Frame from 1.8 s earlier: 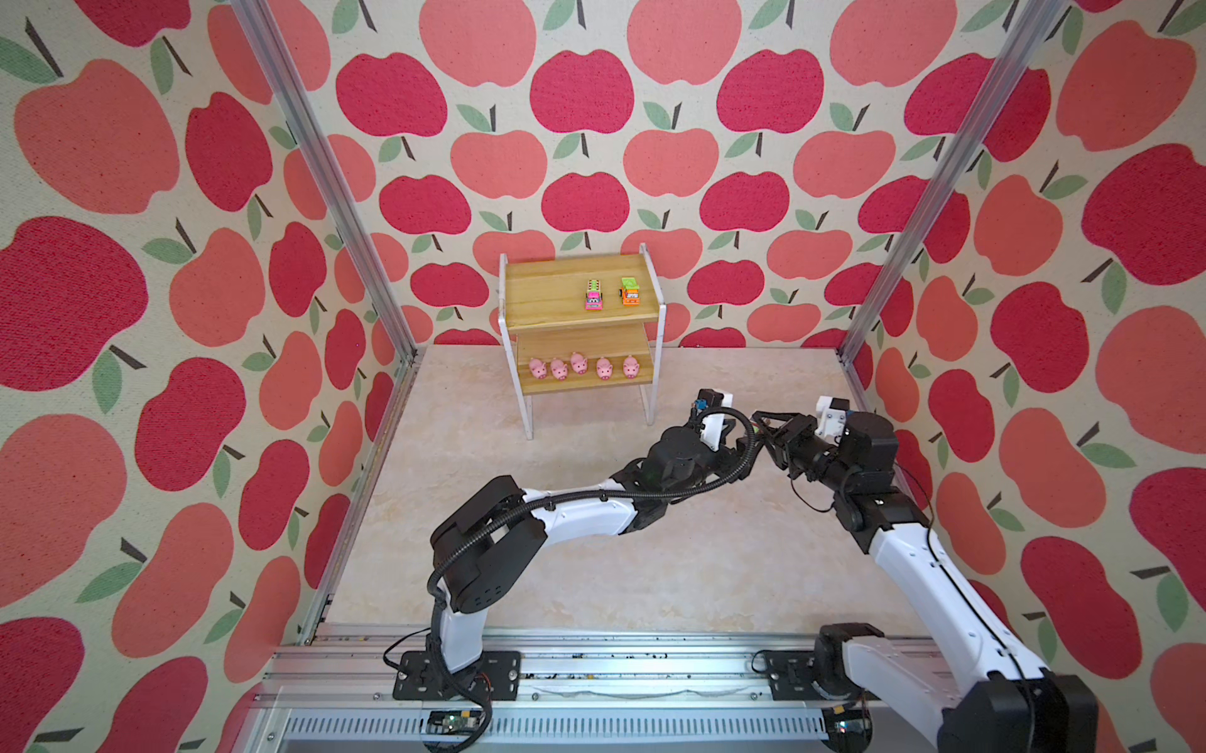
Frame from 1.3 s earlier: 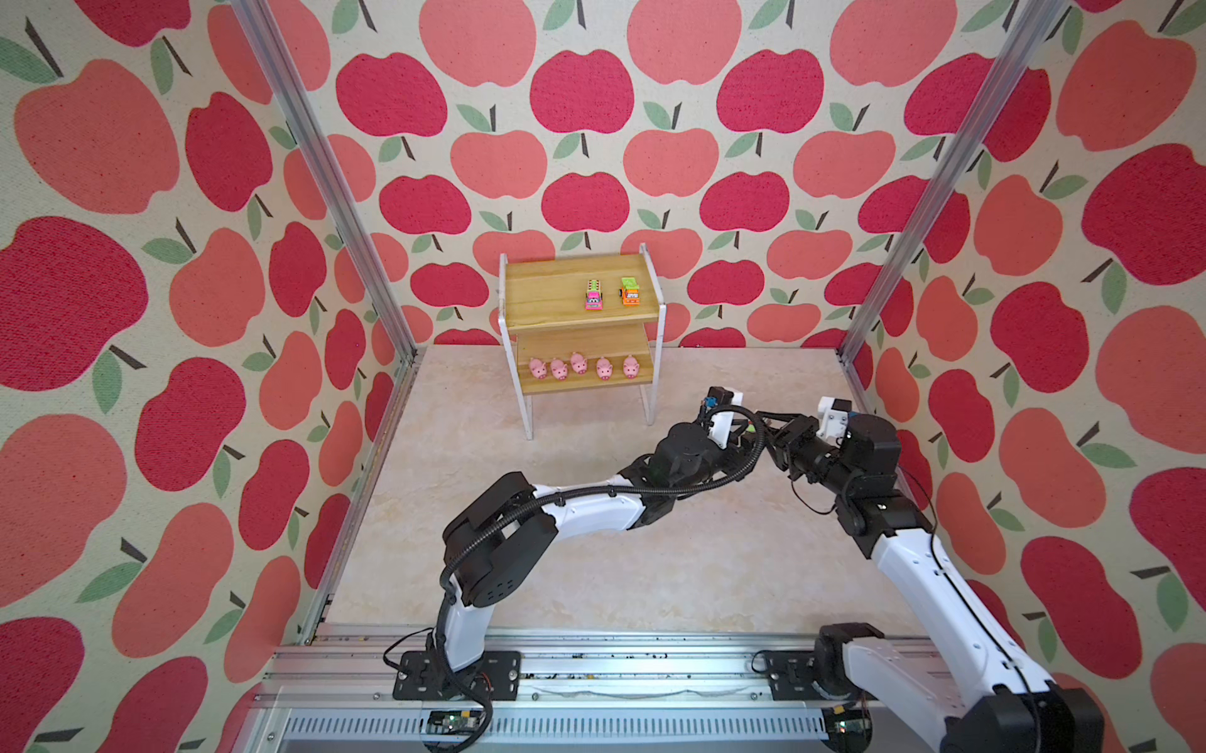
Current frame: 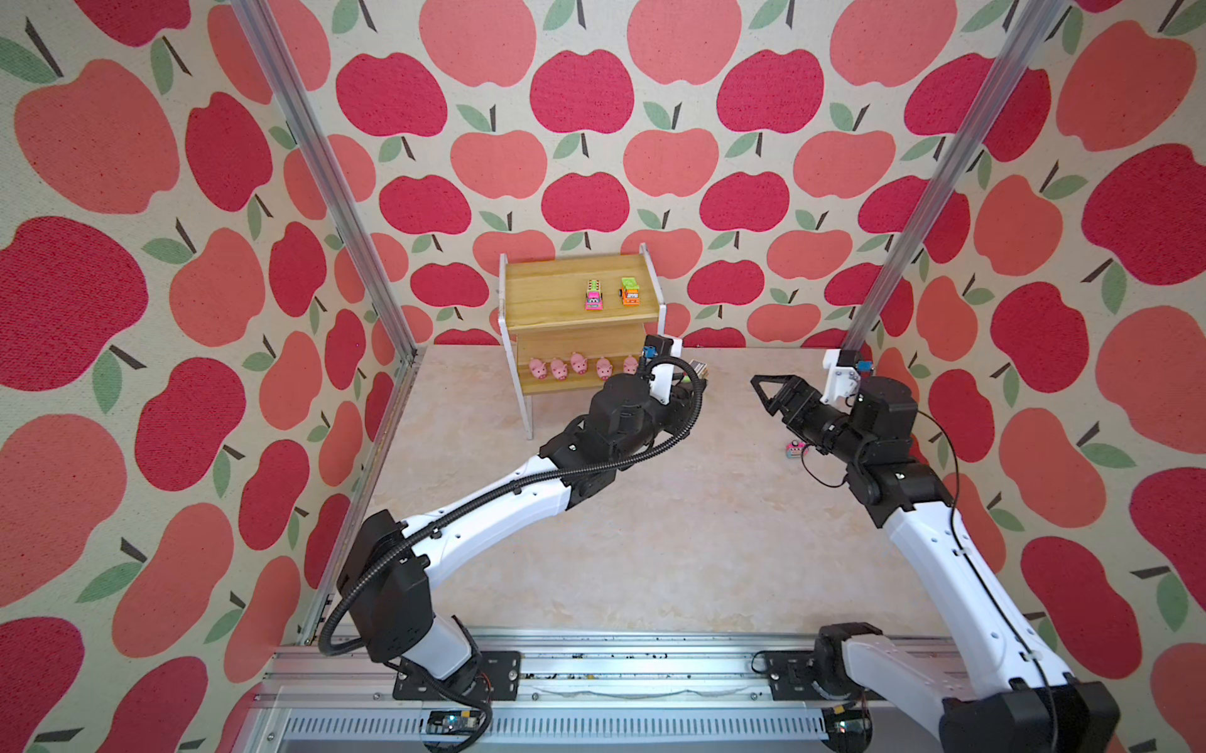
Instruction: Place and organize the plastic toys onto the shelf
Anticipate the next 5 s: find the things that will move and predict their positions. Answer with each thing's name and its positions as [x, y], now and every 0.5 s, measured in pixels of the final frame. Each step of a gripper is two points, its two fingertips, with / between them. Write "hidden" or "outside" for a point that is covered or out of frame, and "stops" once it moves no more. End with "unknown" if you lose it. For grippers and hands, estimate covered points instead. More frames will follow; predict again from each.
green and yellow toy truck: [692, 376] [613, 306] hidden hidden hidden hidden hidden hidden hidden hidden hidden
robot's left gripper: [688, 376]/[704, 382] [590, 294]/[610, 296] [555, 286]/[573, 286] [552, 284]/[569, 282] [557, 290]/[574, 288] [560, 293]/[576, 291] [556, 292]/[577, 291] [553, 290]/[578, 287] [547, 279]/[579, 277] [534, 259]/[591, 260] [591, 362]/[642, 384]
robot's right gripper: [754, 379]/[776, 399] [731, 395]/[763, 401] [711, 405]/[747, 401] [711, 406]/[746, 401] [710, 409]/[746, 403] [713, 409]/[749, 404] [713, 408]/[749, 403] [713, 408]/[749, 403] [713, 408]/[750, 403] [745, 383]/[790, 385] [793, 422]/[834, 440]

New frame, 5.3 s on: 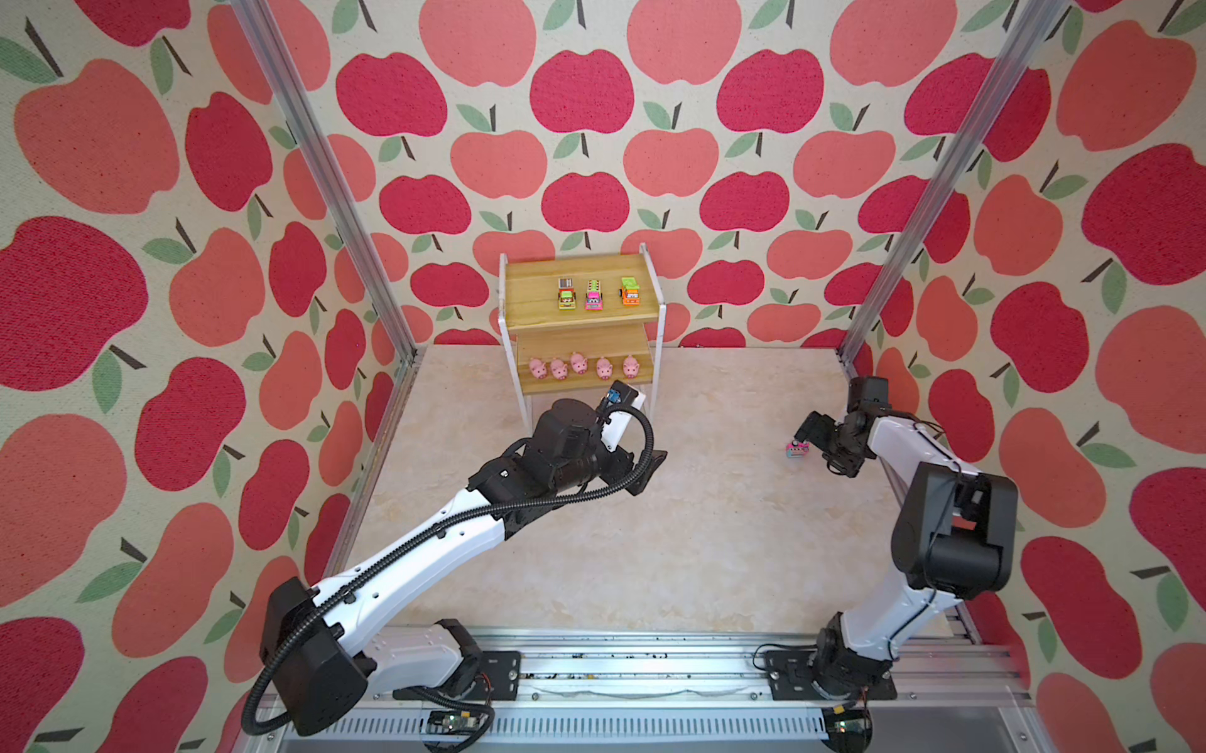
pink and blue toy truck: [797, 448] [797, 448] [781, 451] [739, 468] [707, 488] [707, 488] hidden hidden hidden hidden hidden
robot's left gripper: [623, 423]/[665, 454] [639, 431]/[677, 463] [638, 435]/[676, 465] [633, 436]/[672, 466] [620, 450]/[660, 475] [644, 460]/[688, 475] [593, 460]/[638, 460] [555, 455]/[600, 450] [490, 453]/[537, 440] [480, 454]/[527, 441] [477, 455]/[524, 442]
robot's right gripper: [797, 437]/[830, 462] [790, 435]/[820, 460] [784, 438]/[804, 455] [736, 457]/[752, 463] [703, 472]/[730, 475] [720, 472]/[753, 479] [696, 492]/[726, 491] [696, 492]/[710, 488] [679, 497]/[690, 488] [657, 510]/[665, 491] [633, 516]/[656, 491]

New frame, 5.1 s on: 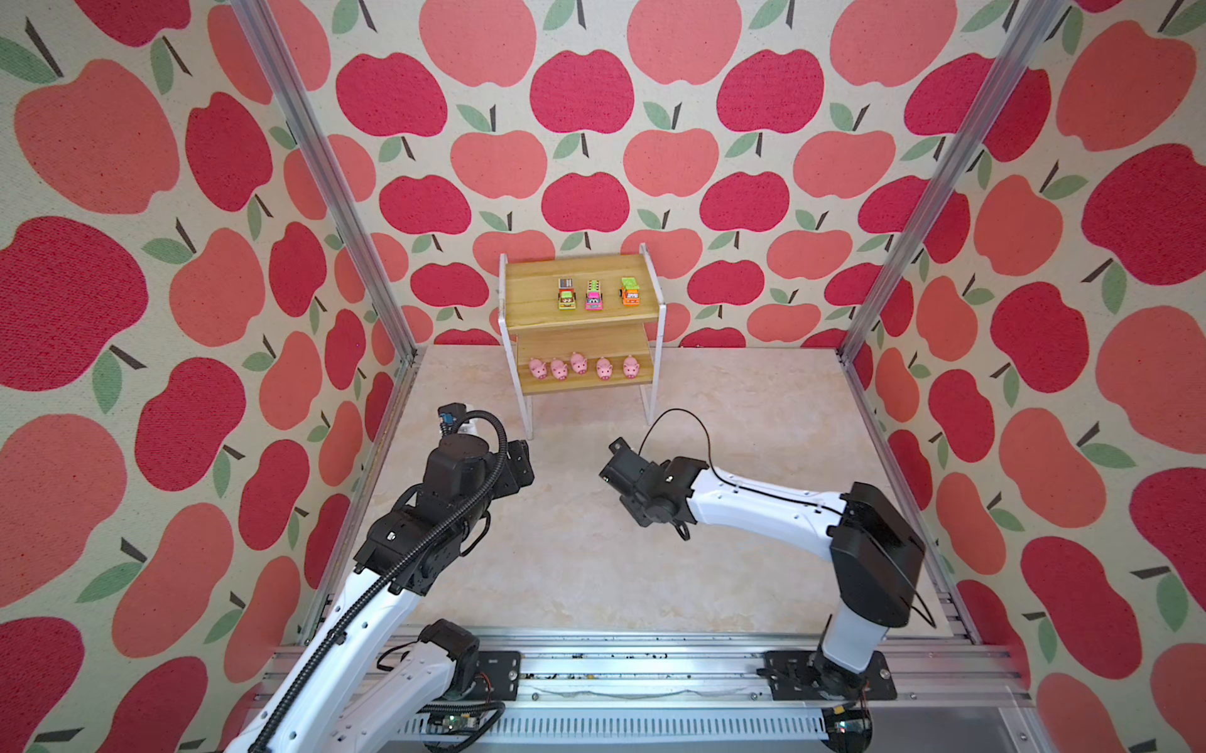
pink and blue toy truck: hidden [660, 506] [647, 506] [638, 509] [637, 510] [638, 508] [642, 502] [643, 501] [642, 502] [641, 505] [635, 474]
robot's left gripper: [479, 458]/[526, 445] [507, 467]/[554, 465] [506, 465]/[554, 467] [532, 470]/[579, 487] [551, 467]/[591, 498] [560, 465]/[597, 496] [582, 459]/[615, 494] [617, 482]/[645, 516] [627, 478]/[651, 506] [637, 496]/[648, 509] [635, 465]/[645, 474]
robot's right gripper: [639, 500]/[666, 479] [685, 498]/[716, 494] [661, 499]/[688, 492] [644, 482]/[673, 467] [650, 526]/[679, 505] [641, 526]/[669, 504] [655, 506]/[685, 489] [679, 489]/[711, 475] [702, 482]/[733, 470] stops

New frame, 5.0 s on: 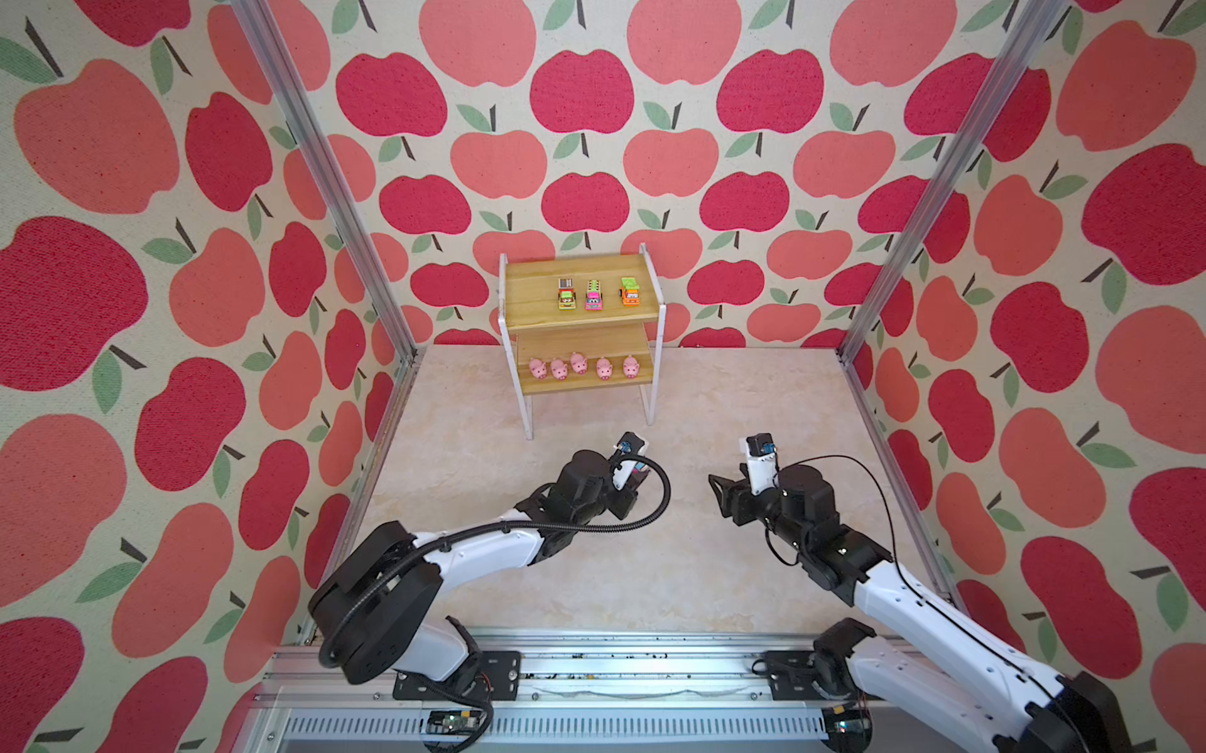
pink and blue toy truck: [635, 474] [594, 352] [552, 307] hidden hidden hidden [539, 292] stops
robot's left gripper: [635, 465]/[645, 474] [590, 357]/[606, 362] [545, 314]/[562, 315] [531, 300]/[546, 300] [532, 287]/[548, 287] [528, 290]/[551, 289] [494, 259]/[549, 257] [427, 395]/[479, 382] [427, 444]/[476, 433] [432, 456]/[478, 446] [440, 460]/[484, 452]
robot's right gripper: [710, 478]/[739, 468] [705, 452]/[735, 439] [683, 419]/[715, 398] [683, 417]/[715, 395] [678, 421]/[709, 399] [675, 422]/[708, 400] [698, 407]/[746, 387] [777, 453]/[828, 456] [781, 455]/[830, 457] [773, 450]/[820, 450] [770, 446]/[816, 446]

